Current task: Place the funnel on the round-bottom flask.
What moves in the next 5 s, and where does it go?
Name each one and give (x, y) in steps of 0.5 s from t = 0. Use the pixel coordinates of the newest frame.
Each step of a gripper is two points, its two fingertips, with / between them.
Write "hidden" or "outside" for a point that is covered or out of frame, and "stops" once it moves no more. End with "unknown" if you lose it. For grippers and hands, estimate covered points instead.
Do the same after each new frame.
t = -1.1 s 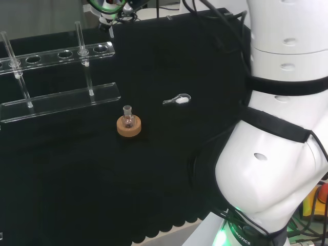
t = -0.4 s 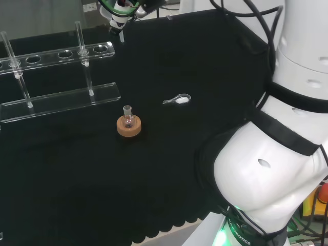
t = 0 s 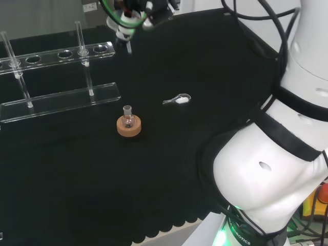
translucent plastic funnel: (125, 33) (130, 61) (128, 71) (128, 78) (126, 79) (124, 83) (124, 87) (125, 88) (124, 89) stops
robot gripper: (121, 45)/(125, 37) (126, 75)/(130, 67) (125, 85)/(130, 77) (125, 91)/(129, 83) (123, 92)/(127, 84) (121, 97)/(125, 89) (121, 101)/(125, 93) (121, 102)/(126, 94) (121, 103)/(125, 94) stops

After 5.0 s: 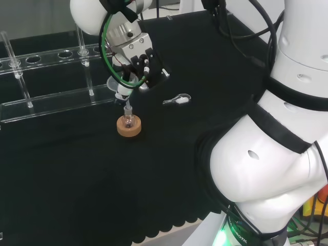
translucent plastic funnel: (123, 91) (124, 93) (122, 95) (121, 96) (123, 96) (124, 96) (125, 96) (125, 97) stops
robot gripper: (120, 105)/(124, 96) (120, 106)/(125, 98) (119, 109)/(123, 100) (117, 110)/(121, 101) (119, 109)/(123, 101) (121, 109)/(125, 101) (122, 109)/(126, 101) (122, 110)/(126, 102) (121, 112)/(125, 104) (126, 111)/(124, 95) (126, 108)/(128, 92)

